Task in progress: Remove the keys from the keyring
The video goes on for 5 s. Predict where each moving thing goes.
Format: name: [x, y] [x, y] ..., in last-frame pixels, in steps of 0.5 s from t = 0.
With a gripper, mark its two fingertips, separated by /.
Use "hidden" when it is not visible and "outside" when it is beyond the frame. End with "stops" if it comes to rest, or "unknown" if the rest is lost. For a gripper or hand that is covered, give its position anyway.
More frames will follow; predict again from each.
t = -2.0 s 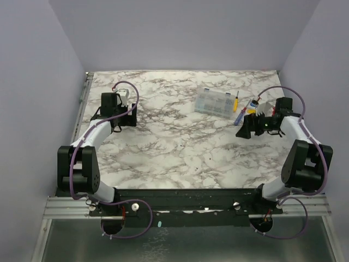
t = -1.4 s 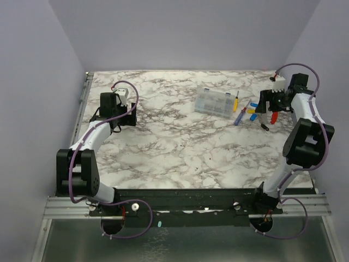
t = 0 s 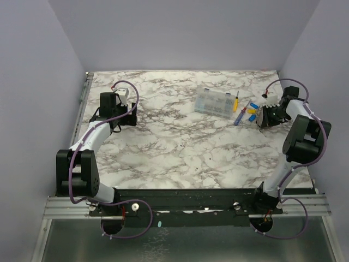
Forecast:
metal keyring holder with red handle and tagged keys: [263, 115] [260, 123] [244, 111] [202, 118] [183, 124] [181, 123] [179, 122] [175, 120] [179, 109] [177, 110] [190, 118]
black-tagged key: [261, 129] hidden hidden [209, 107] hidden hidden hidden [176, 117] [177, 105] hidden [179, 117]
robot's left gripper: [119, 118]/[137, 119] [119, 117]/[136, 119] [124, 110]/[141, 114] [147, 94]/[161, 102] [183, 108]/[188, 118] [187, 113]/[189, 117] [181, 112]/[183, 114] [180, 109]/[182, 111] [180, 94]/[181, 95] [170, 89]/[172, 93] [145, 91]/[152, 92]
robot's right gripper: [263, 127]/[263, 127] [261, 121]/[261, 121] [249, 105]/[249, 105] [212, 104]/[212, 104] [188, 112]/[188, 111] [185, 110]/[185, 110] [190, 106]/[194, 98] [192, 119]/[195, 108] [182, 122]/[181, 114] [181, 115]/[180, 114] [193, 119]/[194, 118]

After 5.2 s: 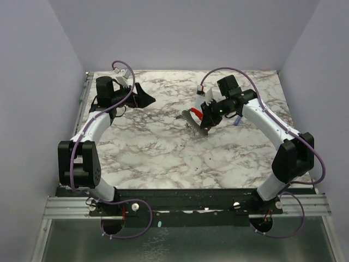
metal keyring holder with red handle and tagged keys: [196, 121] [200, 124] [196, 127] [194, 128] [194, 129] [194, 129] [191, 136] [187, 147] [185, 149] stops
black-tagged key: [179, 117] [185, 124] [180, 128] [177, 130] [175, 129] [173, 129] [171, 130] hidden hidden hidden hidden
robot's left gripper: [143, 98]/[155, 99] [155, 110]/[165, 121] [170, 116]/[175, 128] [178, 119]/[181, 128] [180, 123]/[180, 124] [175, 126]/[176, 127] [169, 132]/[169, 133] [168, 143]/[168, 143] stops
robot's right gripper: [201, 126]/[202, 126] [207, 129]/[208, 128] [203, 129]/[203, 129] [200, 131]/[200, 130] [199, 130]/[200, 130] [201, 128]/[202, 128] [195, 142]/[195, 141] [192, 150]/[193, 150] [194, 148]/[197, 144] [186, 140]/[188, 136] [181, 138]/[182, 133]

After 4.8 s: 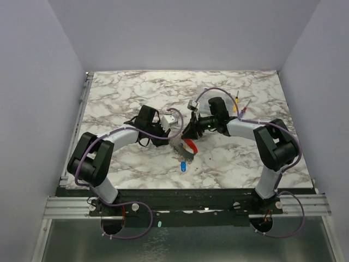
metal keyring holder with red handle and tagged keys: [184, 149] [184, 149] [184, 149] [184, 149] [184, 150] [182, 155] [182, 155] [177, 160] stops
robot's right gripper: [181, 137]/[182, 133] [176, 144]/[177, 137] [171, 144]/[172, 138] [181, 138]/[184, 133] [181, 146]/[184, 143] [185, 153]/[188, 150] [178, 138]/[181, 136] [183, 153]/[186, 151] [179, 142]/[181, 140] [172, 145]/[174, 144] [170, 145]/[172, 144]

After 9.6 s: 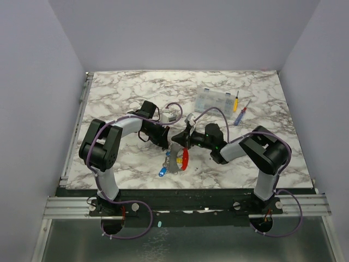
black-tagged key: [165, 148] [164, 148] [163, 148] [162, 147] [162, 147] [162, 147] [162, 144] [163, 144] [164, 144] hidden [157, 141]
robot's left gripper: [168, 147]/[168, 147] [167, 147]/[167, 147] [165, 146]/[166, 147] [164, 146]/[165, 146] [164, 146]/[165, 146] [164, 146]/[165, 146] [165, 142]/[166, 143] [165, 142]/[165, 142] [167, 142]/[167, 143] [160, 133]/[161, 133] [156, 135]/[159, 137]
robot's right gripper: [172, 138]/[172, 138] [170, 143]/[172, 140] [173, 145]/[175, 141] [169, 145]/[171, 142] [168, 144]/[170, 142] [169, 143]/[169, 143] [171, 140]/[171, 139] [172, 138]/[172, 138] [172, 134]/[173, 134] [171, 130]/[171, 130] [167, 136]/[168, 133]

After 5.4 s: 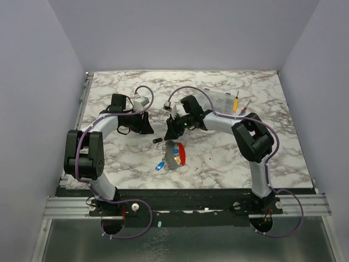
metal keyring holder with red handle and tagged keys: [174, 155] [174, 154] [177, 157] [177, 158] [177, 157] [178, 156] [178, 151] [176, 147] [175, 144] [176, 142] [177, 142]
black-tagged key: [157, 141] [158, 141] [161, 143] hidden hidden [170, 146] [170, 144] [171, 141] hidden hidden hidden
robot's left gripper: [149, 129]/[154, 132] [147, 129]/[152, 131] [149, 132]/[154, 135] [156, 138]/[160, 143] [161, 135]/[164, 142] [167, 135]/[169, 141] [169, 134]/[171, 140] [172, 133]/[172, 135] [173, 133]/[173, 134] [172, 127]/[172, 127] [169, 133]/[169, 133]
robot's right gripper: [164, 139]/[166, 136] [162, 142]/[164, 139] [167, 142]/[167, 142] [166, 141]/[166, 141] [167, 140]/[167, 140] [170, 139]/[170, 139] [172, 134]/[172, 134] [171, 133]/[172, 133] [174, 133]/[174, 129] [180, 132]/[180, 125] [181, 133]/[181, 126]

